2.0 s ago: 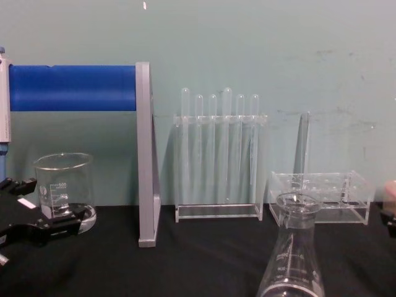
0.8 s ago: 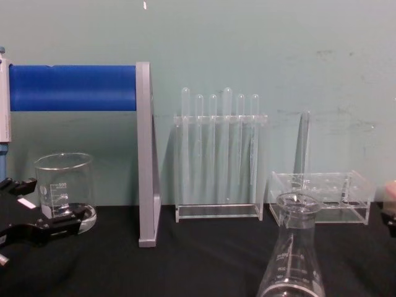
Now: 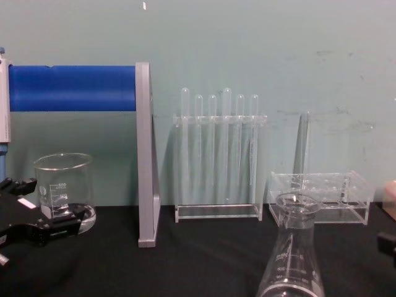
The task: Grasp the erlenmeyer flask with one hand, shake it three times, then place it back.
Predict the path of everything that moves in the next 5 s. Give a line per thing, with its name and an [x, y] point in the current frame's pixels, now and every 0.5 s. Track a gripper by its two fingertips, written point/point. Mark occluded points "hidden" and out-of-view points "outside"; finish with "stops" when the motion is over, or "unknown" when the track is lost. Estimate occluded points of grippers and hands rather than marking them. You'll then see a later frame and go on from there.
glass erlenmeyer flask: [293, 267] [293, 267] [293, 267] [293, 267] [293, 267] [293, 267] [294, 267] [299, 258] [307, 224] [313, 202] [308, 205]
robot's right gripper: [384, 237]/outside [342, 261]/[383, 225] [301, 250]/[343, 219] [270, 233]/[313, 209] [260, 226]/[303, 204] [260, 226]/[303, 204] [267, 221]/[295, 207] [273, 217]/[293, 207] [286, 160]/[306, 153] [292, 144]/[313, 137] [291, 145]/[312, 138]

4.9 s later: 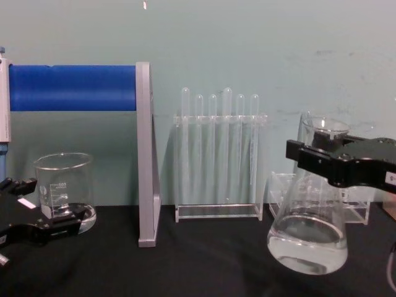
glass erlenmeyer flask: [314, 202] [287, 214] [254, 233] [248, 232] [277, 214] [315, 195] [354, 176] [301, 191] [260, 213] [270, 208] [305, 191]
robot's right gripper: [292, 145]/[313, 138] [268, 154]/[290, 145] [223, 166]/[246, 155] [207, 172]/[231, 160] [264, 143]/[285, 135] [327, 125]/[349, 120] [337, 125]/[359, 119] [281, 133]/[303, 127] [235, 148]/[257, 139] [227, 154]/[250, 144] [286, 132]/[308, 125]

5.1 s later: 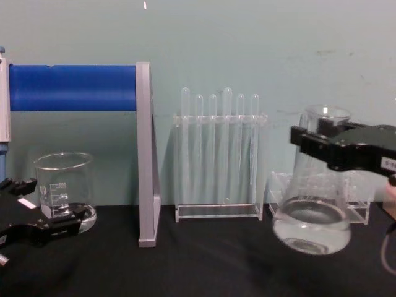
glass erlenmeyer flask: [316, 186] [351, 175] [347, 176] [307, 193] [277, 210] [274, 213] [301, 197] [344, 178] [349, 179] [317, 192] [308, 207]
robot's right gripper: [295, 131]/[317, 125] [335, 123]/[357, 117] [336, 123]/[358, 118] [281, 137]/[303, 130] [241, 156]/[263, 146] [232, 160]/[255, 150] [277, 139]/[299, 131] [327, 126]/[349, 120] [333, 126]/[355, 121] [295, 137]/[316, 130] [283, 143]/[305, 135]

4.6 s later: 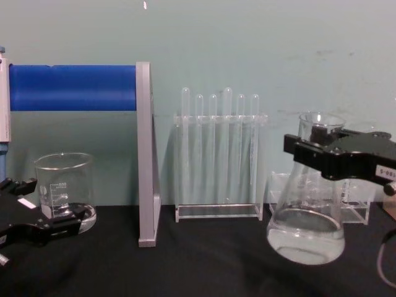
glass erlenmeyer flask: [311, 195] [307, 210] [303, 224] [299, 239] [295, 253] [293, 262] stops
robot's right gripper: [290, 139]/[311, 132] [283, 144]/[304, 136] [279, 170]/[300, 162] [271, 194]/[292, 184] [269, 207]/[290, 197] [268, 215]/[288, 204] [268, 219]/[288, 208] [264, 223]/[292, 208] [256, 227]/[301, 203] [262, 229]/[307, 205] [304, 259]/[347, 231]

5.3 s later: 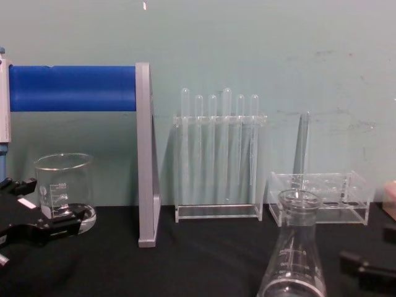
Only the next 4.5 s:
robot's right gripper: [341, 260]/[384, 231] [371, 210]/outside [360, 198]/outside [357, 201]/outside stops

